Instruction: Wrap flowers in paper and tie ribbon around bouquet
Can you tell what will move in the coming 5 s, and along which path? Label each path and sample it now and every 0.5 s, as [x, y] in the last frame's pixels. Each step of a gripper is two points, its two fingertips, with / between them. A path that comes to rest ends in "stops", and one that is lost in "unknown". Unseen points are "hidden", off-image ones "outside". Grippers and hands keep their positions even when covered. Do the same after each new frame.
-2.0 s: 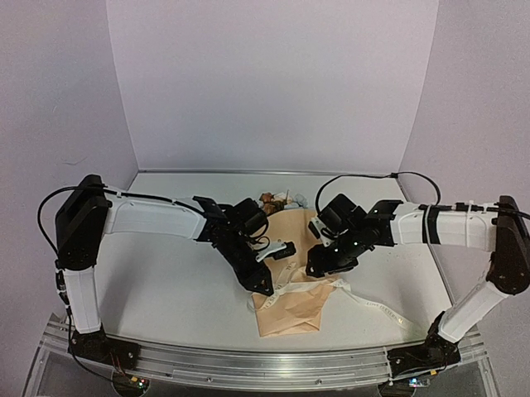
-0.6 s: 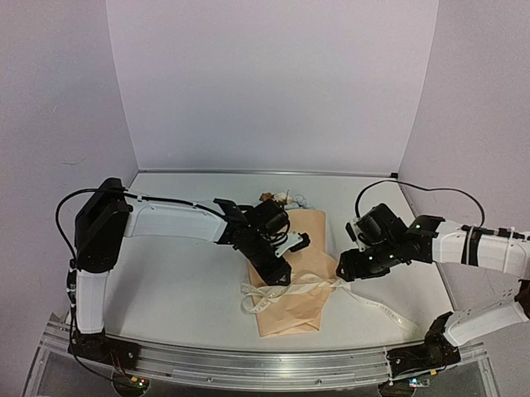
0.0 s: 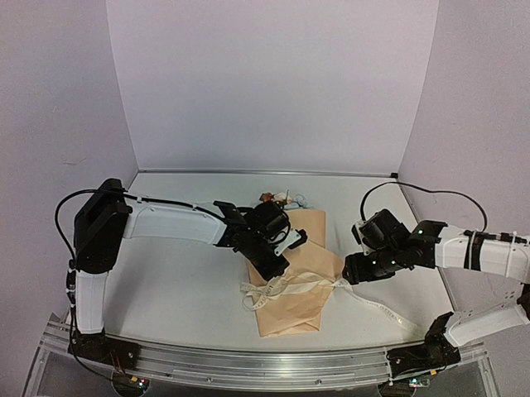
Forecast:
cream printed ribbon: [311, 289] [308, 286] [302, 285] [298, 282] [296, 274] [295, 267] [294, 261] [294, 259] [294, 257] [293, 254] [290, 251]
left gripper: [278, 277]/[282, 275] [264, 242]/[268, 239] [244, 229]/[248, 226] [230, 222]/[234, 220] [219, 222]/[222, 221] [208, 223]/[212, 221] [201, 224]/[204, 222] [202, 224]/[205, 221] stops
right gripper: [343, 276]/[352, 285] [338, 290]/[352, 302] [339, 292]/[348, 300] [341, 279]/[345, 283] [345, 267]/[351, 270] [351, 261]/[358, 262] [352, 257]/[360, 257] [345, 261]/[352, 263] [338, 266]/[343, 268] [333, 263]/[338, 266] [331, 253]/[336, 255]

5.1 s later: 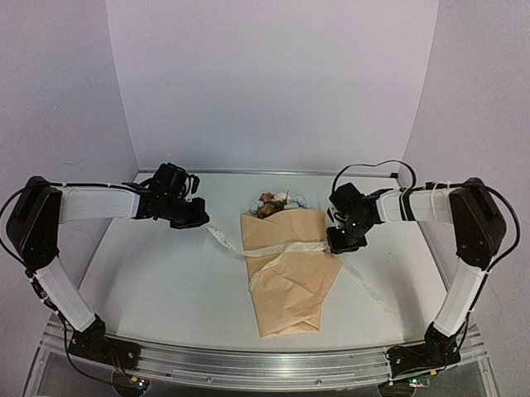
paper-wrapped flower bouquet: [287, 264] [287, 264] [287, 264] [287, 264] [285, 264] [279, 264] [274, 263] stops
cream printed ribbon: [290, 251] [290, 251] [290, 251] [291, 251] [290, 253] [285, 259] [280, 263] stops
left gripper: [205, 224]/[209, 222] [205, 223]/[208, 221] [204, 222]/[207, 219] [188, 232]/[192, 230] [170, 240]/[173, 237] [151, 241]/[154, 238] [145, 239]/[149, 236] [140, 235]/[147, 228] [167, 241]/[180, 230] [219, 255]/[230, 247] [228, 265]/[236, 260]
right gripper: [330, 251]/[335, 253] [341, 265]/[346, 267] [349, 278]/[354, 280] [364, 264]/[369, 266] [378, 257]/[383, 260] [386, 275]/[391, 277] [384, 289]/[389, 291] [379, 278]/[388, 279] [364, 272]/[378, 274] [343, 264]/[358, 272] [338, 263]/[355, 272]

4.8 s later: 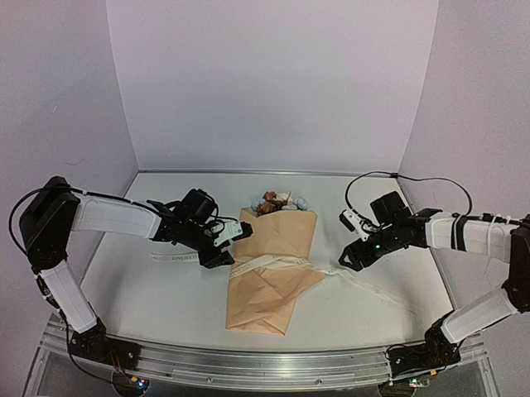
paper-wrapped flower bouquet: [272, 263] [272, 263] [272, 263] [270, 262] [269, 262] [266, 259] [262, 254] [263, 253] [266, 255] stops
cream printed ribbon: [279, 265] [279, 265] [276, 259] [272, 256] [272, 255] [270, 257] [269, 261] [269, 262] [270, 264] stops
left gripper: [224, 266]/[234, 261] [233, 263]/[237, 260] [225, 246]/[229, 242] [222, 240]/[226, 236] [221, 238]/[225, 234] [198, 244]/[202, 240] [167, 253]/[171, 249] [156, 257]/[159, 254] [158, 270]/[163, 262] [167, 256]/[175, 247] [227, 266]/[235, 259]
right gripper: [339, 262]/[356, 271] [337, 265]/[355, 273] [334, 268]/[352, 275] [323, 274]/[340, 281] [317, 265]/[324, 269] [341, 263]/[344, 267] [374, 264]/[376, 268] [393, 261]/[395, 265] [399, 256]/[411, 262] [386, 250]/[406, 257] [347, 246]/[370, 254]

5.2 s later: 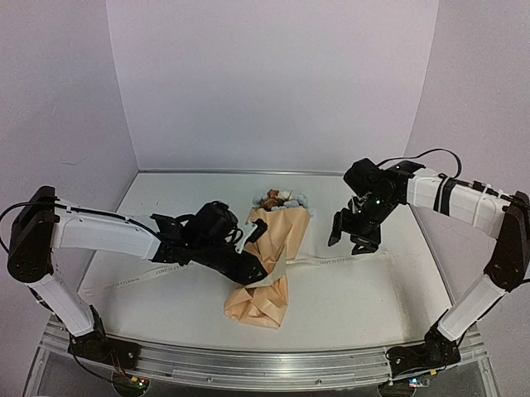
paper-wrapped flower bouquet: [269, 257] [271, 264] [272, 270] [272, 269] [272, 264] stops
left gripper: [261, 280]/[267, 274] [252, 267]/[257, 261] [244, 255]/[249, 251] [254, 264]/[258, 260] [251, 265]/[255, 261] [254, 265]/[258, 260] [269, 295]/[274, 290] [263, 328]/[268, 324] stops
right gripper: [329, 245]/[353, 254] [306, 264]/[334, 272] [283, 283]/[315, 291] [271, 303]/[291, 313] [267, 303]/[274, 314] [281, 294]/[290, 308] [292, 286]/[299, 297] [301, 286]/[307, 291] [300, 284]/[309, 291] [305, 289]/[314, 296] [298, 290]/[310, 299]

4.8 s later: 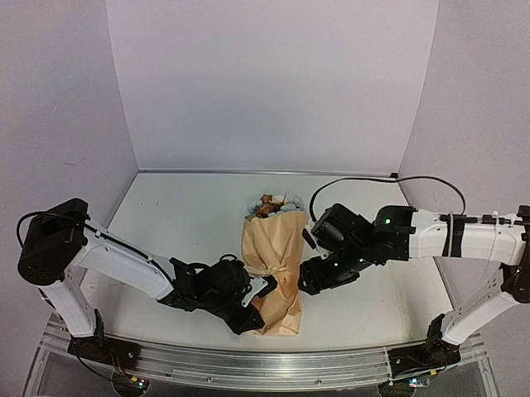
paper-wrapped flower bouquet: [273, 264] [278, 266] [282, 269] stops
left gripper: [260, 329]/[265, 325] [257, 327]/[262, 323] [254, 325]/[259, 321] [256, 325]/[261, 321] [259, 325]/[264, 321] [263, 326]/[268, 322] [268, 330]/[273, 326] [266, 324]/[271, 320] [250, 299]/[258, 293] [235, 274]/[245, 267] [238, 276]/[247, 269]
right gripper: [299, 286]/[311, 294] [295, 299]/[309, 309] [292, 312]/[308, 324] [300, 306]/[314, 319] [313, 291]/[324, 304] [323, 280]/[330, 293] [293, 303]/[302, 312] [293, 313]/[300, 320] [310, 302]/[322, 311] [326, 292]/[345, 301] [321, 286]/[339, 296]

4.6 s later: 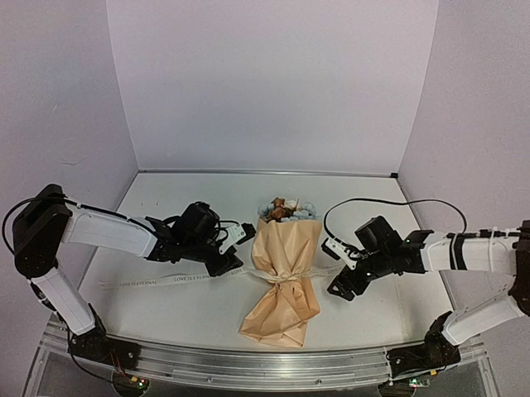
paper-wrapped flower bouquet: [284, 272] [284, 272] [284, 272] [283, 270] [281, 261] [283, 258] [289, 263] [294, 268] [288, 268] [283, 268] [275, 269]
cream printed ribbon: [279, 277] [279, 277] [279, 277] [279, 275] [278, 268] [280, 268] [285, 275] [290, 281] [289, 281] [288, 281] [282, 282]
left gripper: [233, 270]/[243, 263] [238, 276]/[247, 270] [244, 282]/[251, 278] [245, 276]/[251, 271] [238, 264]/[242, 260] [240, 266]/[244, 261] [250, 275]/[254, 271] [261, 285]/[265, 280] [270, 273]/[275, 269] [280, 261]/[285, 257] [259, 264]/[264, 260]
right gripper: [328, 290]/[348, 300] [320, 285]/[337, 295] [312, 279]/[327, 290] [310, 272]/[318, 278] [319, 267]/[323, 271] [322, 272]/[326, 276] [318, 283]/[323, 285] [315, 293]/[320, 294] [313, 296]/[319, 298] [312, 300]/[317, 302] [307, 291]/[312, 294]

